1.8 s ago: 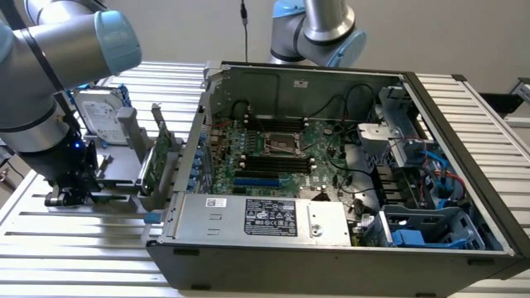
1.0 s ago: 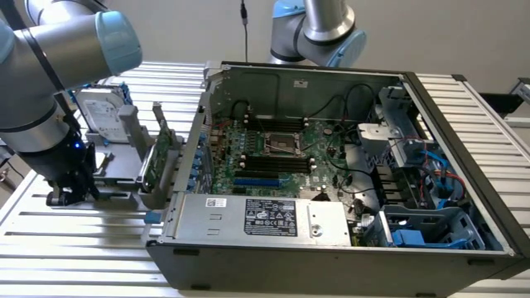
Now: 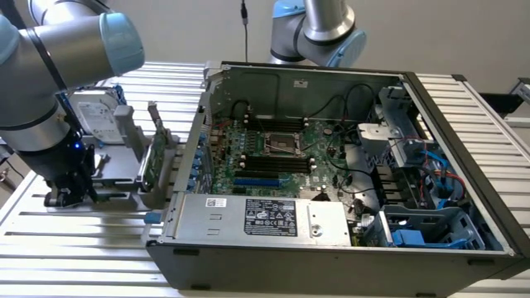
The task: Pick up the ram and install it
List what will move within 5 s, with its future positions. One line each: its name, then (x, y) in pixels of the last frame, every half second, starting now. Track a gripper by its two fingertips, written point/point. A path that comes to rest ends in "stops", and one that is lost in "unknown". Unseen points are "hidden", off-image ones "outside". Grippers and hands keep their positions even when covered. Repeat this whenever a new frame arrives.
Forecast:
green RAM stick: (91, 197) (91, 197) (91, 197) (91, 197) (90, 196) (89, 195) (86, 193) (81, 187) (77, 181) (74, 174) (72, 165)
gripper: (90, 200)/(89, 202) (89, 201)/(88, 203) (90, 201)/(89, 203) (90, 201)/(89, 203) (90, 200)/(89, 202) (89, 198)/(88, 200) (87, 195)/(86, 197) (83, 190)/(82, 192) (78, 182)/(77, 184) (74, 174)/(73, 176) (71, 165)/(70, 167)

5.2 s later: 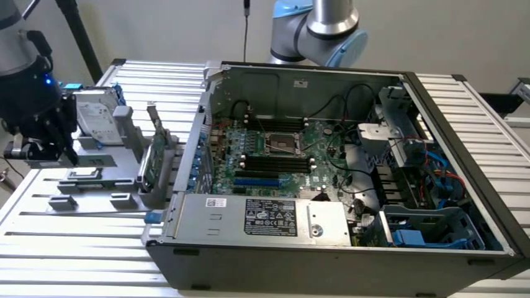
green RAM stick: (71, 161) (76, 152) (83, 142) (92, 131) (102, 120) (114, 112) (131, 109) (149, 108) (166, 107) (184, 106) (202, 105)
gripper: (71, 161)/(70, 163) (78, 151)/(77, 153) (86, 141)/(85, 143) (96, 129)/(95, 131) (106, 117)/(105, 119) (119, 107)/(118, 109) (135, 105)/(134, 107) (153, 105)/(152, 107) (171, 104)/(170, 106) (188, 103)/(187, 105) (205, 103)/(205, 105)

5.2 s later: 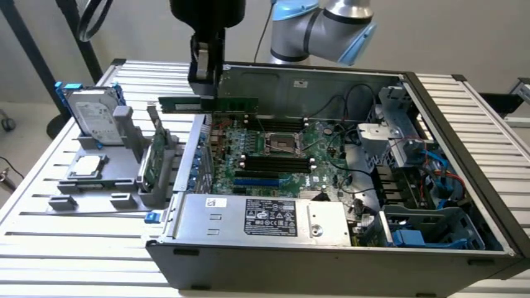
green RAM stick: (209, 105) (220, 102) (232, 99) (243, 96) (256, 97) (270, 102) (277, 106) (282, 110) (282, 112) stops
gripper: (211, 103)/(211, 104) (223, 100)/(223, 101) (233, 97)/(233, 98) (243, 95)/(243, 96) (257, 97)/(257, 98) (270, 102)/(270, 103) (281, 106)/(281, 108) (283, 110)/(283, 112) (283, 114)/(283, 115) stops

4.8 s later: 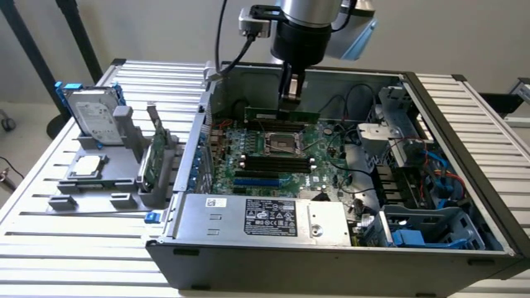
green RAM stick: (282, 116) (283, 117) (284, 117) (284, 118) (284, 119) (283, 123) (282, 128) (281, 132) (281, 136) (280, 140) (280, 144)
gripper: (282, 117)/(282, 118) (284, 119)/(284, 121) (284, 119)/(284, 121) (284, 119)/(284, 121) (284, 120)/(284, 121) (283, 124)/(283, 125) (281, 128)/(281, 129) (280, 133)/(280, 134) (280, 138)/(280, 139) (280, 142)/(280, 144) (280, 146)/(280, 147)

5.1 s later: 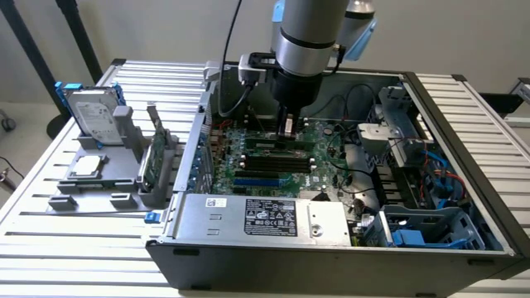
green RAM stick: (280, 145) (280, 149) (280, 153) (279, 156) (279, 157) stops
gripper: (280, 146)/(280, 148) (280, 150)/(280, 151) (280, 153)/(280, 154) (280, 156)/(280, 158) (279, 158)/(279, 160) stops

